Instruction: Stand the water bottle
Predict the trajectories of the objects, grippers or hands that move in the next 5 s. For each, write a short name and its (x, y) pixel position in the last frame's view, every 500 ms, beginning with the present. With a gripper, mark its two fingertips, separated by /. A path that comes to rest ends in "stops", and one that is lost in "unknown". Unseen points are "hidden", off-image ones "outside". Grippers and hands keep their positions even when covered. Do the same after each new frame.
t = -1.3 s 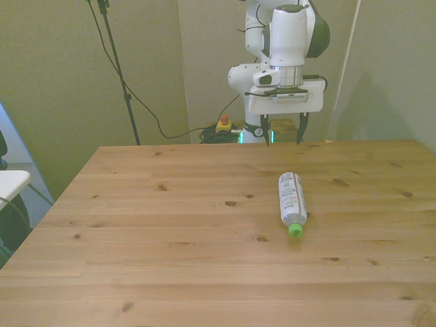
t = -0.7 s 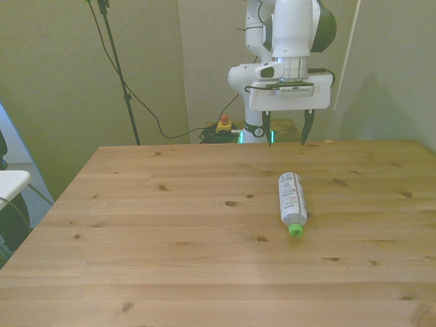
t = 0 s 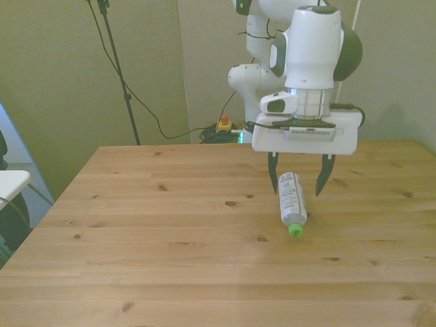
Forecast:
white water bottle with green cap: (292, 202) (292, 202) (292, 202) (292, 202) (293, 201) (293, 200) (289, 195) (279, 199) (269, 216) (263, 228) (262, 227)
robot gripper: (276, 194)/(317, 196) (274, 233)/(314, 238) (277, 237)/(316, 242) (280, 238)/(311, 242) (282, 231)/(309, 234) (285, 224)/(306, 227) (281, 199)/(301, 204) (268, 180)/(290, 187) (256, 194)/(276, 202) (249, 207)/(268, 215) (249, 203)/(270, 211)

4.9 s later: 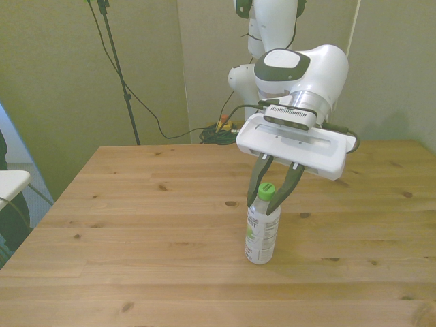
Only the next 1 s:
robot gripper: (249, 207)/(267, 215) (250, 185)/(284, 196) (251, 172)/(294, 185)

